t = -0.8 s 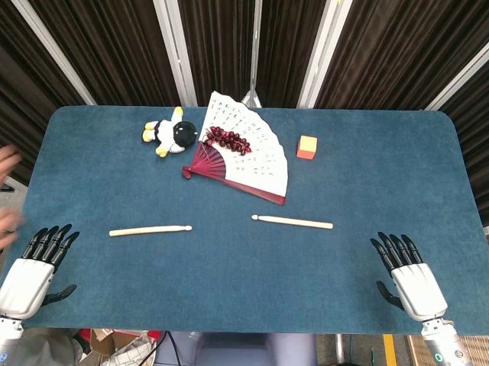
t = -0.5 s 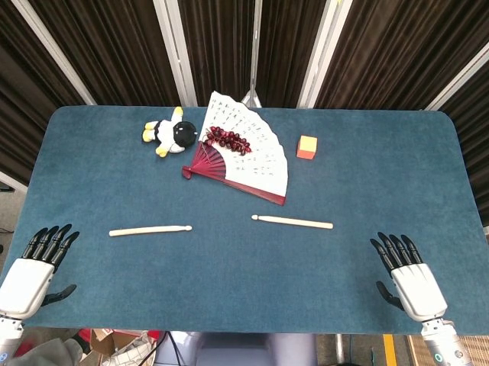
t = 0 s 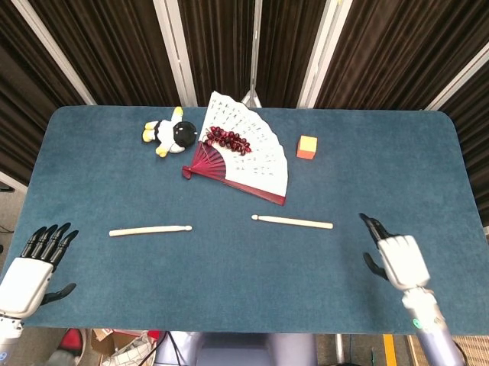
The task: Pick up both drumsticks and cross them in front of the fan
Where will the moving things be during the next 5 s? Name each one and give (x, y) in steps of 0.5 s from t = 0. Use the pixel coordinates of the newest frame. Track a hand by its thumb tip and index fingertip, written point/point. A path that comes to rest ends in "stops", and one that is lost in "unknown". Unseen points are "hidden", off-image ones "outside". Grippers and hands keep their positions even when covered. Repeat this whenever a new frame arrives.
wooden drumstick: (293, 222) (293, 222) (293, 222) (293, 222) (293, 221) (296, 217) (305, 212) (310, 211) stops
left robot hand: (76, 284)/(78, 231) (77, 284)/(80, 230) (78, 283)/(80, 230) (78, 282)/(80, 228) (78, 282)/(80, 228) (83, 279)/(87, 226) (101, 253)/(109, 213) (125, 233)/(131, 211) (138, 239)/(142, 220) (140, 240)/(144, 223) (145, 237)/(148, 219)
right robot hand: (364, 253)/(360, 213) (334, 235)/(329, 213) (321, 234)/(316, 213) (315, 232)/(312, 212) (312, 232)/(310, 215) (315, 230)/(315, 215) (323, 227)/(325, 213) (326, 226)/(328, 212) stops

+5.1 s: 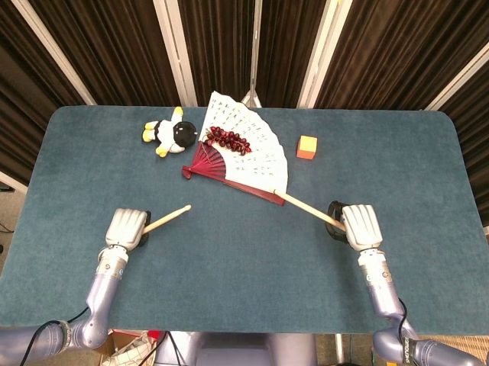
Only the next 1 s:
wooden drumstick: (312, 210) (297, 201) (275, 195)
wooden drumstick: (154, 225) (196, 206) (228, 200)
left robot hand: (146, 236)/(149, 218) (184, 216)/(187, 200) (217, 210)/(220, 194)
right robot hand: (327, 225)/(329, 211) (312, 217)/(314, 202) (294, 213)/(297, 198)

